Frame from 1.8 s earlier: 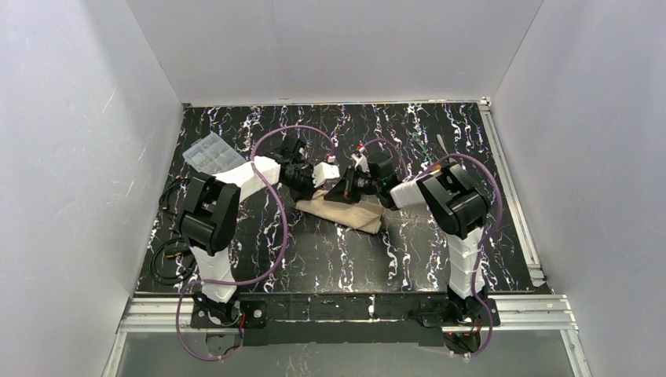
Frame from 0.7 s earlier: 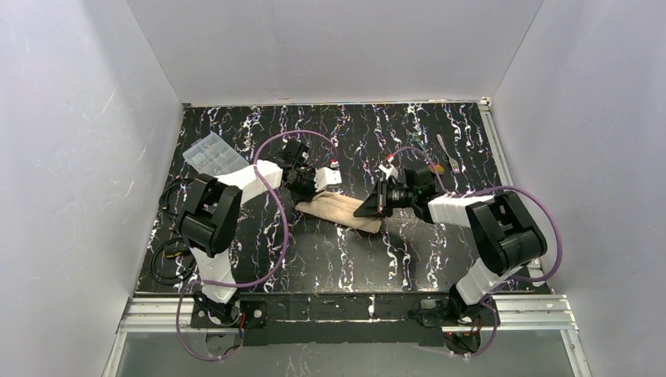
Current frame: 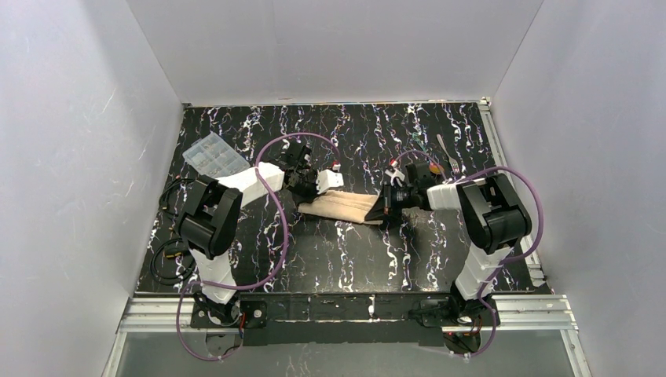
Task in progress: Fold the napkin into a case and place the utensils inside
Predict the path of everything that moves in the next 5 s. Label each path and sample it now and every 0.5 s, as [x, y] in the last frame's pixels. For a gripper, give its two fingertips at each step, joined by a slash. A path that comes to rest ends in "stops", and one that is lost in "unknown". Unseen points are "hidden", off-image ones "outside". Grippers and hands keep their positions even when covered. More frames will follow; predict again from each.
left gripper: [303, 203]/[310, 201] [304, 217]/[313, 215] [296, 217]/[305, 213] [289, 217]/[297, 211] [296, 219]/[302, 209] [300, 217]/[307, 206] [306, 220]/[313, 209] stops
right gripper: [364, 218]/[368, 221] [365, 210]/[368, 215] [354, 206]/[357, 210] [343, 201]/[346, 205] [337, 198]/[340, 202] [329, 203]/[332, 207] stops

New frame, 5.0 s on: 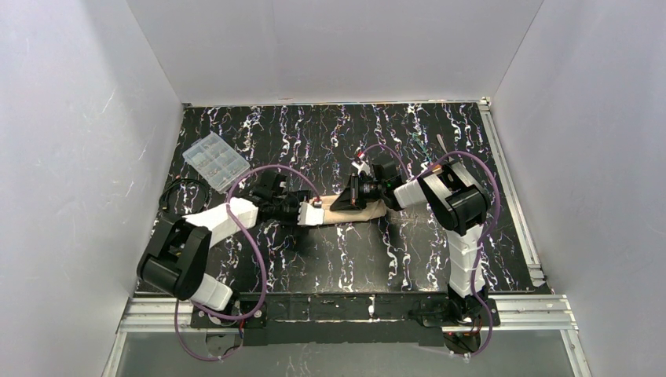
left gripper: [309, 219]/[311, 205] [312, 219]/[314, 205] [314, 219]/[316, 205] [314, 219]/[316, 205] [313, 218]/[316, 204] [316, 217]/[320, 205] [322, 215]/[325, 203] [321, 215]/[324, 205] [314, 219]/[318, 212] [308, 222]/[312, 218] [304, 219]/[308, 216]
right gripper: [330, 207]/[333, 211] [330, 206]/[333, 211] [327, 203]/[330, 208] [318, 198]/[322, 204] [316, 197]/[320, 203] [316, 197]/[321, 203] [320, 196]/[324, 202] [333, 195]/[337, 200] [353, 195]/[358, 199] [373, 195]/[378, 198] [384, 191]/[390, 195]

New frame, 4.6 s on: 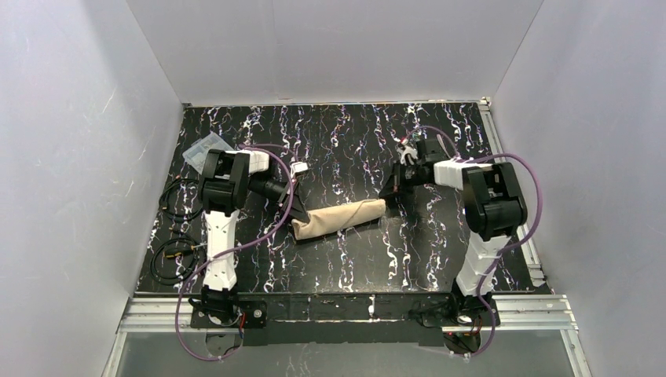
beige napkin: [338, 219] [337, 218] [335, 218] [333, 218] [332, 217] [330, 217] [328, 216] [327, 216] stops
left gripper: [306, 223]/[310, 220] [303, 218]/[307, 215] [300, 212]/[305, 210] [296, 207]/[302, 205] [293, 201]/[299, 200] [290, 196]/[297, 195] [287, 191]/[294, 190] [283, 185]/[291, 185] [280, 180]/[289, 180] [277, 175]/[286, 175] [274, 169]/[283, 170]
right gripper: [379, 195]/[384, 198] [386, 190]/[392, 194] [394, 185]/[400, 191] [401, 180]/[407, 187] [408, 175]/[415, 183] [416, 170]/[423, 179] [423, 165]/[430, 176] [430, 161]/[438, 172] [438, 156]/[446, 168] [445, 151]/[454, 165] [453, 146]/[461, 161]

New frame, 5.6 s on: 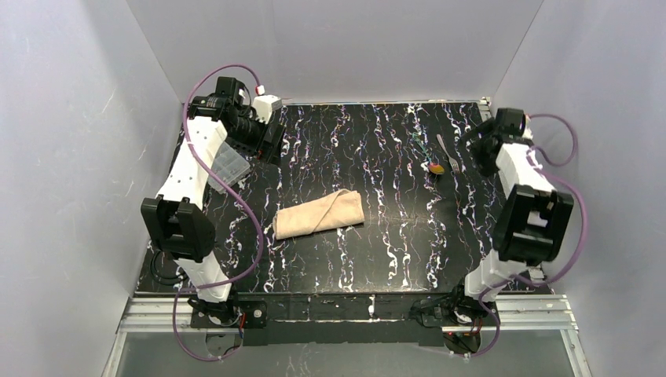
silver fork: [448, 154] [446, 154] [443, 154] [441, 154] [438, 154] [436, 154] [433, 154] [430, 154] [428, 156] [426, 166] [388, 167]
iridescent spoon: [428, 154] [425, 156] [421, 157] [418, 159] [415, 161] [412, 162] [409, 164] [406, 166] [404, 167] [404, 167] hidden
left gripper: [270, 162]/[280, 164] [268, 163]/[278, 164] [266, 164]/[276, 165] [264, 165]/[274, 166] [262, 166]/[272, 167] [261, 167]/[270, 168] [259, 168]/[268, 169] [257, 169]/[267, 170] [256, 170]/[265, 171] [258, 171]/[267, 172] [261, 191]/[278, 185]
right gripper: [462, 140]/[471, 156] [457, 141]/[466, 156] [451, 142]/[460, 156] [446, 144]/[455, 156] [441, 145]/[449, 156] [436, 146]/[444, 156] [430, 148]/[438, 155] [425, 149]/[432, 155] [421, 152]/[429, 157] [422, 163]/[428, 167] [386, 177]/[391, 181]

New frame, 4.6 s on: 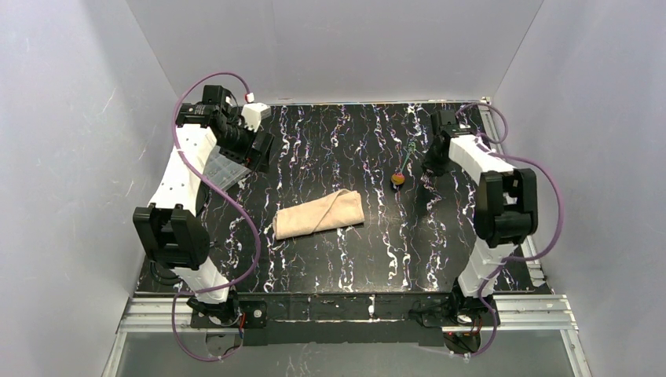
silver fork: [426, 170] [374, 166] [336, 189] [326, 207] [318, 212] [308, 207] [306, 205] [307, 202] [308, 202] [319, 204] [350, 215]
left gripper: [258, 171]/[267, 172] [262, 199]/[282, 190] [283, 199]/[291, 153] [290, 190]/[302, 162] [292, 200]/[302, 182] [294, 214]/[300, 205] [299, 225]/[303, 220] [303, 220]/[307, 216] [302, 222]/[307, 215] [295, 224]/[302, 213] [278, 218]/[286, 214]
right gripper: [423, 167]/[428, 171] [373, 181]/[377, 184] [336, 198]/[340, 201] [320, 202]/[324, 205] [316, 196]/[320, 199] [322, 171]/[326, 174] [327, 165]/[331, 169] [324, 170]/[328, 173] [321, 175]/[325, 178] [332, 184]/[336, 187] [368, 203]/[371, 206]

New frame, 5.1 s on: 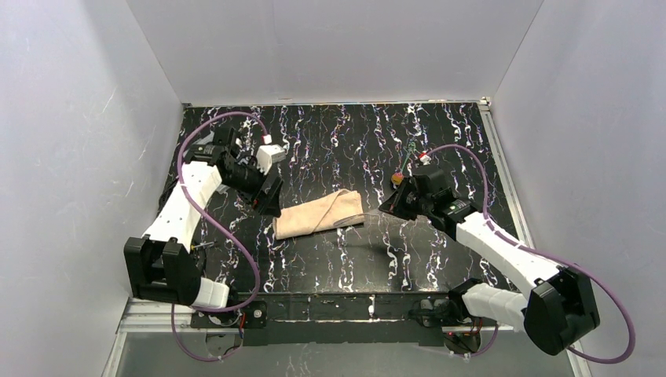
silver fork: [358, 218] [358, 216] [353, 209] [350, 208] [348, 207] [344, 209] [339, 212] [337, 211] [332, 216] [327, 218] [322, 223]
left gripper: [274, 217]/[281, 215] [270, 219]/[277, 218] [273, 226]/[279, 224] [273, 230]/[279, 227] stops
right gripper: [378, 208]/[381, 211] [378, 206]/[381, 209] [374, 201]/[377, 204] [370, 199]/[373, 202] [366, 199]/[370, 202] [360, 201]/[364, 204] [351, 205]/[355, 208] [348, 203]/[352, 207] [341, 208]/[344, 213] [335, 210]/[338, 214] [330, 217]/[333, 221]

